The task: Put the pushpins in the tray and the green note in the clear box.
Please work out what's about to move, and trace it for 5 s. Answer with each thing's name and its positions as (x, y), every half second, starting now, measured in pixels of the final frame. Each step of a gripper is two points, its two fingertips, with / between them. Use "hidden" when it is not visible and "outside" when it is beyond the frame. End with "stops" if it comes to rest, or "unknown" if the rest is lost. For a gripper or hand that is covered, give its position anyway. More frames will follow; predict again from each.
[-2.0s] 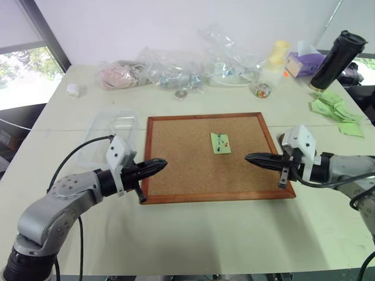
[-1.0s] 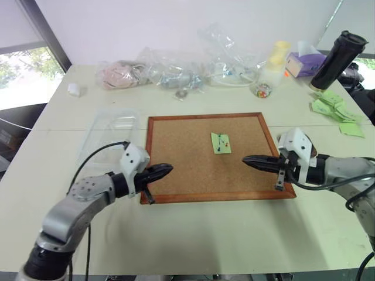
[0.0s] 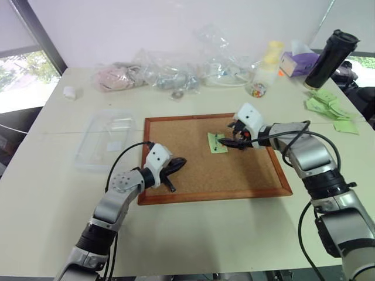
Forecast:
green pushpin: (216, 136) (215, 136) (215, 136) (244, 126) (283, 125) (289, 139) (291, 141) hidden hidden hidden (291, 140)
right gripper: (217, 140)/(227, 126) (214, 139)/(221, 130) (212, 136)/(216, 133) (242, 126)/(244, 124) (282, 126)/(284, 123) (288, 139)/(299, 136) (287, 145)/(302, 139) (269, 141)/(283, 134) (247, 135)/(258, 128) (230, 143)/(239, 135) (221, 149)/(230, 140)

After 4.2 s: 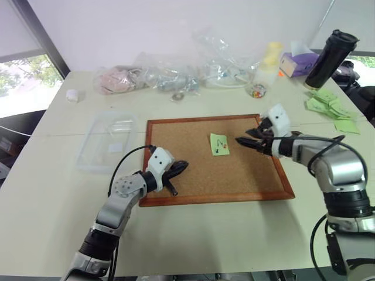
red pushpin: (224, 146) (224, 146) (223, 146) (223, 147) (228, 139) (250, 140) (271, 140) (289, 141) (290, 143) (292, 145) hidden
right gripper: (235, 139)/(245, 132) (226, 145)/(236, 137) (220, 150)/(227, 142) (221, 148)/(224, 145) (227, 140)/(229, 138) (248, 140)/(250, 138) (270, 141)/(272, 138) (287, 141)/(290, 139) (286, 143)/(294, 139) (275, 135)/(288, 130) (232, 144)/(241, 135)

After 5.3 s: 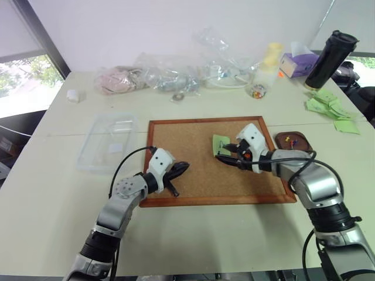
black pushpin: (219, 153) (218, 153) (218, 151) (220, 144) (217, 151) (212, 154) (213, 153) (214, 152) (251, 145) (298, 136) (294, 141)
green paper note: (221, 146) (221, 147) (222, 144) (224, 136) (220, 143) (213, 146) (207, 150) (201, 153) (202, 156) (204, 158) (203, 160)
left gripper: (189, 165)/(187, 163) (189, 165)/(187, 163) (189, 165)/(186, 163) (190, 165)/(187, 162) (197, 161)/(189, 154) (212, 148)/(200, 141) (207, 148)/(199, 144) (201, 149)/(199, 147) (202, 151)/(200, 149) (204, 153)/(203, 152) (204, 155)/(202, 153)
right gripper: (214, 156)/(222, 146) (214, 156)/(220, 148) (215, 151)/(218, 149) (218, 144)/(220, 142) (214, 151)/(216, 148) (210, 154)/(212, 152) (211, 153)/(213, 151) (212, 152)/(214, 150) (250, 145)/(251, 143) (296, 136)/(298, 134) (291, 141)/(307, 137)

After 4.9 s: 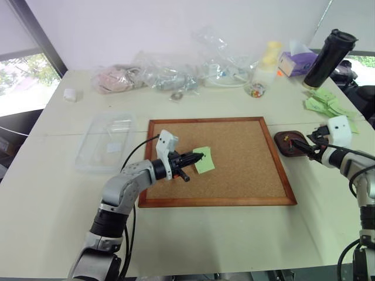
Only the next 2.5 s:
green paper note: (203, 160) (204, 160) (203, 162) (200, 159) (162, 148) (124, 137)
left gripper: (204, 155)/(202, 153) (204, 156)/(202, 154) (203, 157)/(202, 155) (201, 153)/(199, 152) (161, 142)/(156, 140) (121, 130)/(112, 128)
right gripper: (291, 140)/(306, 136) (294, 145)/(310, 140) (294, 145)/(311, 139) (254, 138)/(265, 125) (235, 143)/(244, 128) (216, 148)/(222, 131)

